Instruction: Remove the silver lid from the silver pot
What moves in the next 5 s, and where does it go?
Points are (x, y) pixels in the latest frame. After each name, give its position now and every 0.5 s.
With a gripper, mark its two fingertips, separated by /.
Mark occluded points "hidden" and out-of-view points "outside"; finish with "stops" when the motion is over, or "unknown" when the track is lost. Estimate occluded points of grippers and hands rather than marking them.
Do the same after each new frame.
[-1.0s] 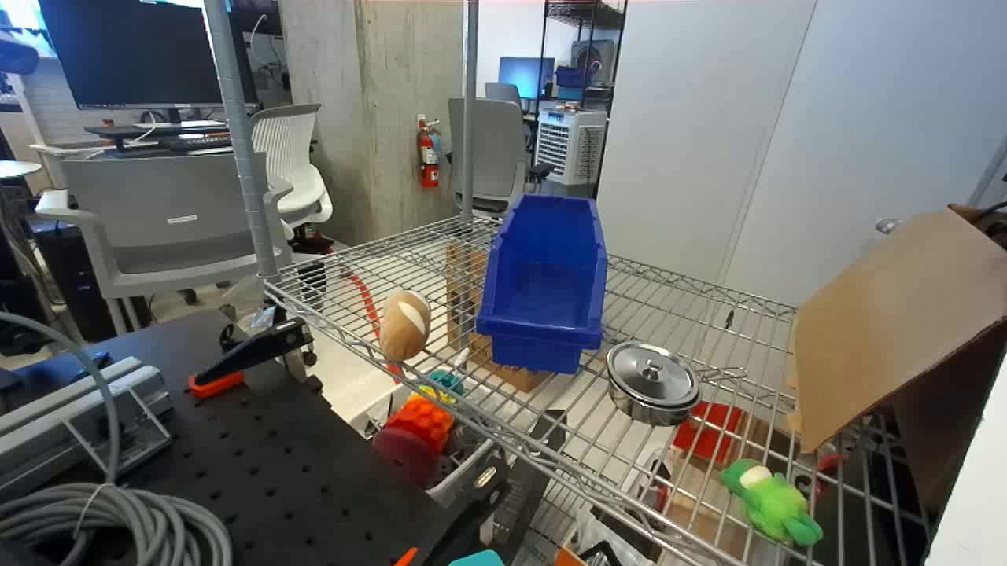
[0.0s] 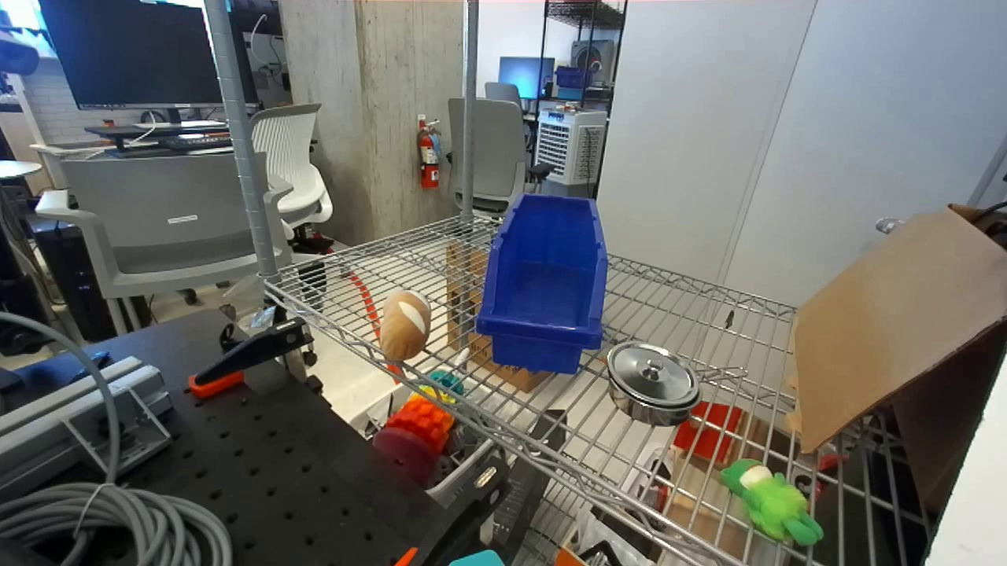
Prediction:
silver pot lid: (651, 374) (651, 374) (651, 374) (651, 374) (651, 374) (651, 374) (653, 375) (664, 373) (666, 337) (683, 292) (676, 292)
gripper: outside (633, 44)/(537, 7) (706, 207)/(619, 172) (710, 328)/(642, 287) (701, 359)/(643, 317) (690, 376)/(638, 332) (678, 392)/(638, 355) (672, 382)/(658, 371) (675, 334)/(662, 325) (705, 254)/(692, 246) (677, 303)/(666, 295)

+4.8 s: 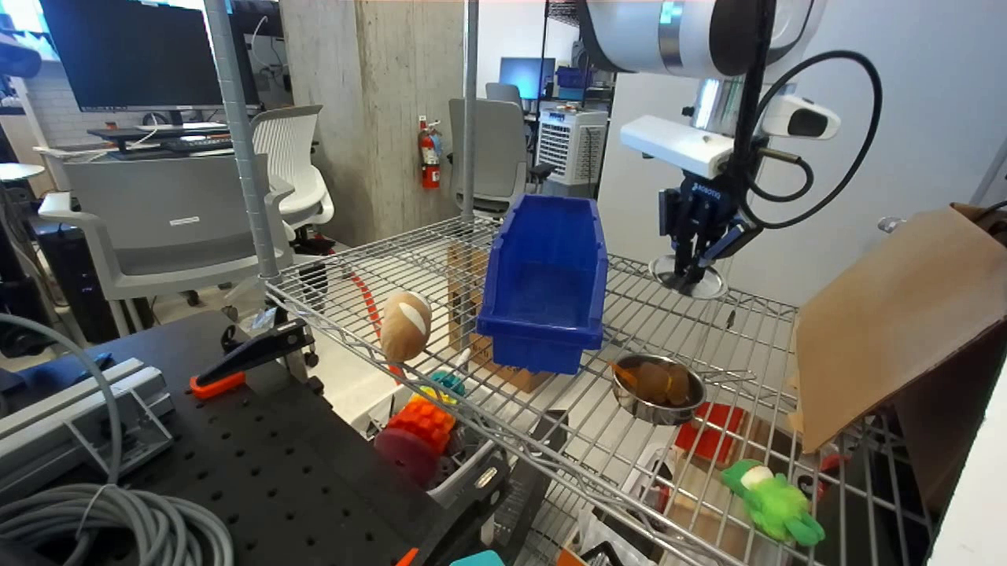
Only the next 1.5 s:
silver pot lid: (688, 277) (662, 314) (675, 332) (676, 338)
gripper: (691, 282)/(680, 274) (665, 318)/(655, 310) (678, 334)/(668, 326) (688, 335)/(663, 313)

